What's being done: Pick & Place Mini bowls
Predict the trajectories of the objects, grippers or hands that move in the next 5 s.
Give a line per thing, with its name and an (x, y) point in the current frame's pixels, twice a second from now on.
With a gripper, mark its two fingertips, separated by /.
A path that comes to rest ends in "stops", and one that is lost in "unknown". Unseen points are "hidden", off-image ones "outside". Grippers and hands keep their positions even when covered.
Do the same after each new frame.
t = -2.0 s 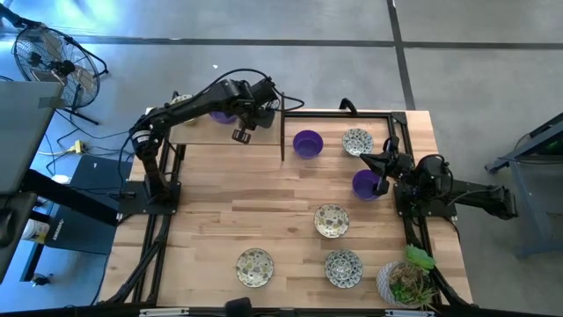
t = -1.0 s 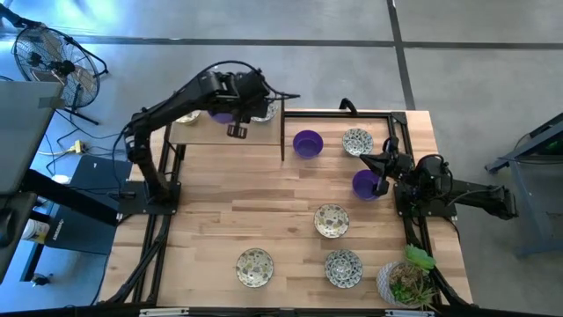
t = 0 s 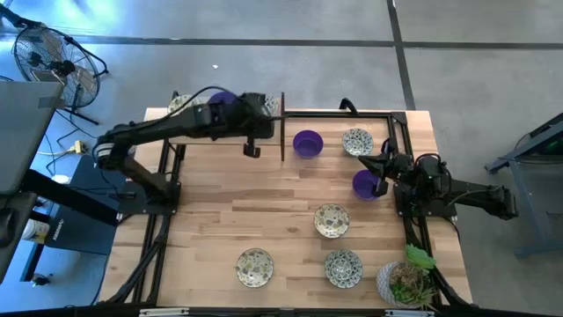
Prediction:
purple mini bowl: (308, 144) (308, 144) (308, 144) (308, 144) (308, 144) (308, 144) (308, 144) (308, 144) (308, 144) (313, 146) (294, 181)
robot's left gripper: (273, 125)/(273, 125) (271, 147)/(271, 147) (258, 159)/(258, 159) (254, 165)/(254, 165) (254, 165)/(254, 165) (254, 168)/(254, 168) (254, 172)/(254, 172) stops
robot's right gripper: (359, 157)/(359, 157) (359, 157)/(359, 157) (358, 151)/(358, 151) (350, 159)/(353, 155) (355, 169)/(359, 164) (350, 161)/(358, 151) (323, 161)/(328, 150) (312, 159)/(314, 147) (312, 159)/(312, 155) (312, 163)/(312, 163) (296, 196)/(296, 196)

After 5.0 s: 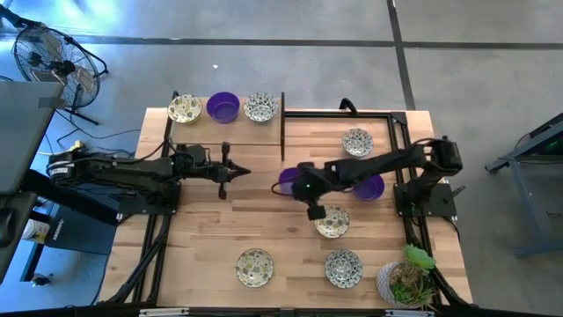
purple mini bowl: (294, 181) (262, 187) (257, 187) (257, 187) (258, 187) (258, 187) (258, 186) (257, 183) (248, 163) (230, 125) (221, 101)
robot's left gripper: (251, 172)/(251, 172) (245, 170)/(245, 170) (245, 170)/(245, 170) (244, 177)/(244, 177) (247, 188)/(247, 188) (252, 198)/(248, 204) (250, 195)/(248, 199) (248, 197)/(248, 197) (245, 186)/(245, 186) (226, 135)/(226, 135) (220, 113)/(220, 113)
robot's right gripper: (296, 196)/(296, 196) (269, 201)/(269, 201) (263, 202)/(262, 198) (277, 195)/(277, 195) (302, 183)/(302, 183) (312, 182)/(312, 182) stops

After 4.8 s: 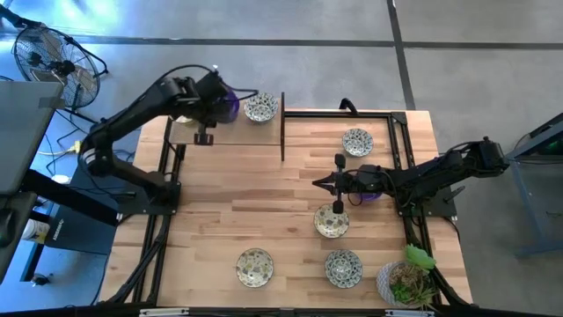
purple mini bowl: (223, 106) (218, 95) (221, 100) (223, 103) stops
robot's left gripper: (217, 119)/(217, 119) (219, 112)/(219, 112) (223, 115)/(223, 115) (221, 116)/(220, 116) (220, 114)/(220, 119) (217, 115)/(217, 115) (236, 148)/(236, 148) (252, 191)/(252, 191) (252, 223)/(251, 224) (258, 244)/(254, 254) (258, 251)/(256, 258)
robot's right gripper: (312, 183)/(312, 183) (312, 183)/(312, 183) (312, 184)/(312, 184) (312, 184)/(312, 184) (312, 184)/(312, 184) (312, 185)/(312, 185) (312, 184)/(312, 184) (312, 183)/(312, 183) (313, 190)/(313, 190) (315, 208)/(315, 208) (319, 218)/(319, 218)

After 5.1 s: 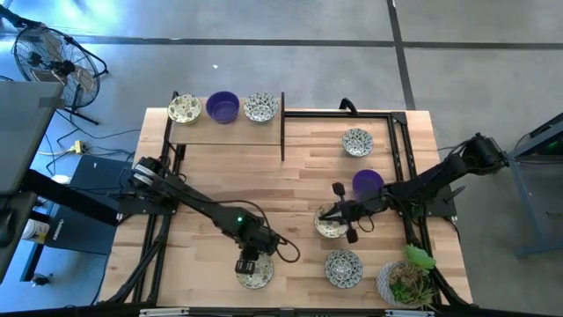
cream floral mini bowl: (254, 269) (238, 243) (222, 217) (214, 201) (213, 191) (213, 190) stops
robot's left gripper: (257, 252)/(255, 258) (241, 236)/(240, 237) (226, 200)/(226, 201) (220, 182)/(220, 182) (219, 176)/(218, 179) (216, 176)/(214, 181) (220, 166)/(218, 172) (227, 183)/(227, 183) (213, 190)/(213, 191) (216, 197)/(214, 205) (215, 196)/(214, 202)
robot's right gripper: (319, 219)/(319, 219) (319, 220)/(319, 220) (319, 220)/(319, 220) (319, 216)/(319, 216) (315, 205)/(315, 205) stops

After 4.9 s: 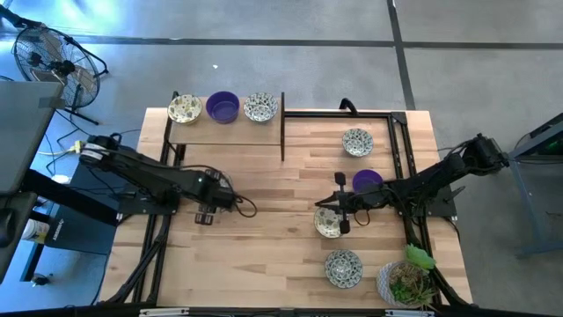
cream floral mini bowl: (215, 186) (216, 184) (216, 184) (216, 183) (216, 182) (220, 182) (238, 171) (217, 145) (197, 120) (184, 105) (183, 104)
robot's left gripper: (215, 195)/(214, 203) (216, 196)/(215, 199) (218, 193)/(217, 199) (219, 192)/(218, 198) (219, 193)/(218, 199) (219, 196)/(219, 197) (233, 188)/(233, 188) (216, 140)/(216, 141) (192, 110)/(192, 110) (191, 112)/(191, 113) (189, 114)/(189, 115)

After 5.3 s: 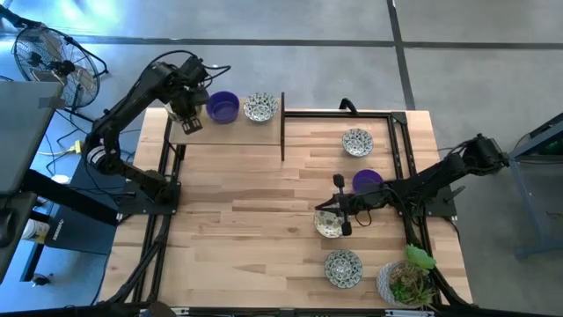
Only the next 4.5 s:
robot's left gripper: (189, 114)/(189, 114) (190, 115)/(190, 115) (189, 119)/(189, 119) (188, 118)/(188, 118) (188, 116)/(188, 117) (186, 116)/(189, 123) (184, 110)/(187, 117) (187, 116)/(188, 117) (190, 100)/(190, 100) (213, 120)/(213, 120)

